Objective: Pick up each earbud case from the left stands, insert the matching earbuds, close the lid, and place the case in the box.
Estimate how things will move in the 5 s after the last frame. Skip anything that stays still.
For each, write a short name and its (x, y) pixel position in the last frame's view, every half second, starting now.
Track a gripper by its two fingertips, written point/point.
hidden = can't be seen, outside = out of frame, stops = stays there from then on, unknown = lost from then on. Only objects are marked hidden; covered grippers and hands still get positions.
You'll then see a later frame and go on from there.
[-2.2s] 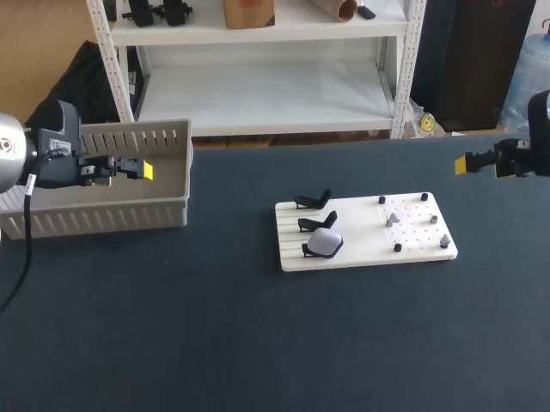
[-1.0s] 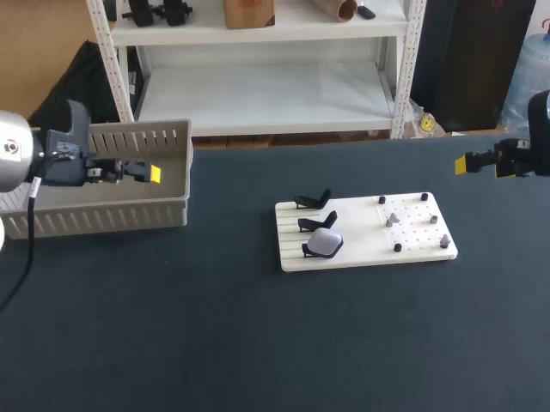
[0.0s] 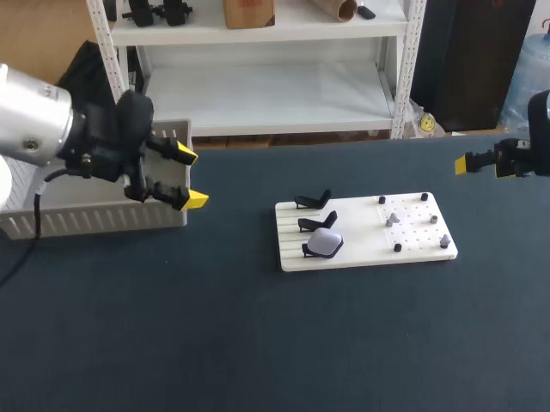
robot's left gripper: (194, 161)/(204, 198) (207, 170)/(207, 207) (259, 205)/(271, 244) (267, 214)/(284, 254) (283, 219)/(295, 259) (298, 221)/(307, 259) (306, 227)/(313, 256) (317, 232)/(321, 252) (323, 235)/(326, 252) (324, 239)/(326, 248) (324, 241)/(325, 250)

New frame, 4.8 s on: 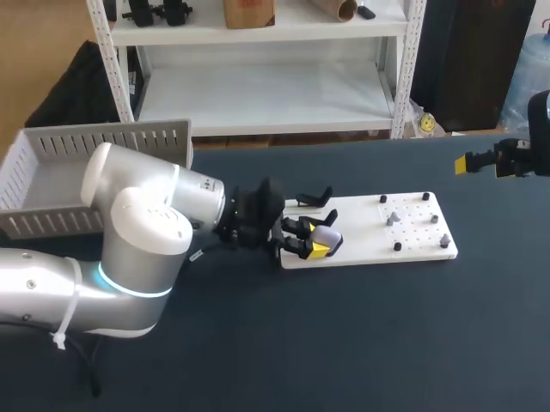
lavender earbud case: (325, 239) (321, 239) (323, 226) (324, 197) (340, 184) (362, 173) (379, 176) (384, 181) (379, 188) (375, 181) (377, 184)
robot's left gripper: (325, 241)/(326, 250) (321, 242)/(323, 251) (324, 232)/(325, 241) (325, 196)/(327, 206) (338, 186)/(341, 196) (361, 173)/(364, 183) (380, 178)/(382, 188) (384, 182)/(386, 193) (377, 191)/(379, 202) (377, 183)/(378, 193) (380, 191)/(381, 202)
robot's right gripper: (459, 169)/(497, 172) (459, 169)/(497, 172) (459, 169)/(497, 172) (459, 169)/(497, 172) (436, 172)/(473, 170) (412, 191)/(450, 184) (395, 191)/(433, 183) (394, 186)/(432, 178) (406, 176)/(445, 168) (396, 190)/(434, 180) (395, 183)/(433, 173)

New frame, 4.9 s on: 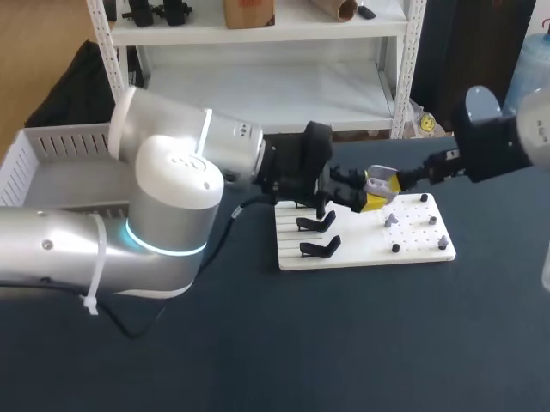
lavender earbud case: (381, 185) (364, 180) (350, 178) (346, 177) stops
robot's left gripper: (382, 190)/(383, 201) (364, 184)/(365, 195) (354, 183)/(355, 193) stops
robot's right gripper: (394, 186)/(432, 175) (428, 193)/(464, 178) (446, 222)/(485, 206) (453, 231)/(494, 213) (449, 227)/(494, 207) (449, 229)/(496, 206) (440, 241)/(490, 219) (424, 255)/(471, 229) (432, 261)/(464, 242) (437, 250)/(460, 239) (442, 250)/(461, 241)

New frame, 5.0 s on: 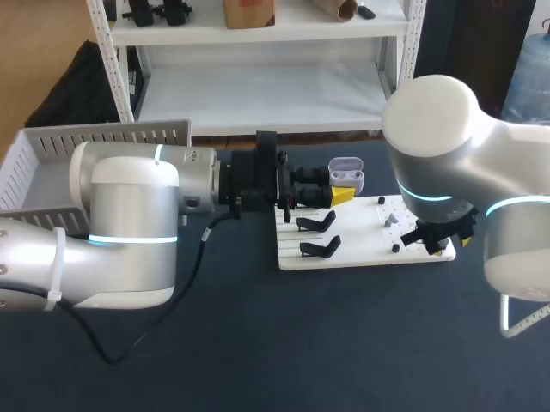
lavender earbud: (443, 241) (443, 241) (443, 241) (445, 242) (454, 227) (462, 228) (447, 213) hidden (368, 157) (366, 164) (354, 162)
robot's right gripper: (442, 250)/(461, 241) (441, 249)/(457, 242) (440, 248)/(455, 242) (444, 248)/(453, 244) (450, 231)/(460, 228) (460, 230)/(470, 228) (453, 221)/(464, 219) (404, 188)/(416, 188) (374, 166)/(386, 168) (368, 167)/(379, 170) (352, 164)/(362, 167)

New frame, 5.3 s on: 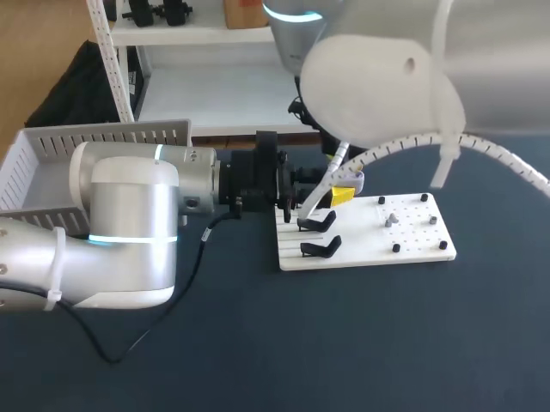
lavender earbud: (345, 160) (347, 168) (348, 170) (351, 172) stops
robot's right gripper: (348, 166)/(358, 169) (355, 170)/(366, 172) (353, 174)/(363, 175) (354, 175)/(364, 177) (351, 175)/(366, 178) (342, 161)/(366, 166) (372, 161)/(401, 170) (396, 186)/(428, 199) (393, 208)/(420, 219) (377, 206)/(427, 227) (380, 208)/(428, 232)

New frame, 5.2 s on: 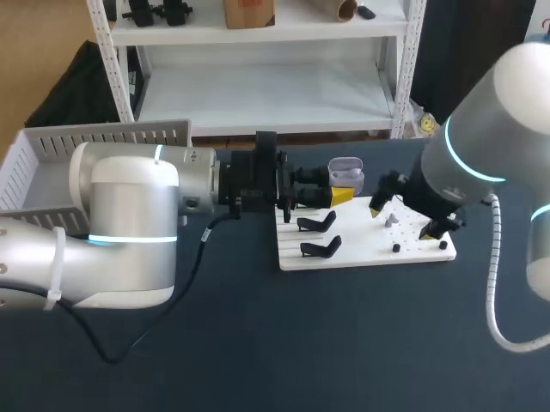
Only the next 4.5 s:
lavender earbud: (393, 219) (393, 219) (393, 219) (393, 219) (393, 219) (393, 219) (393, 220) (393, 212) (411, 191) (428, 171)
robot's right gripper: (378, 215)/(422, 235) (387, 227)/(409, 234) (384, 223)/(402, 230) (383, 222)/(402, 228) (385, 225)/(399, 230) (387, 222)/(401, 227) (389, 223)/(397, 226) (389, 214)/(397, 217) (409, 193)/(418, 195) (422, 174)/(432, 174)

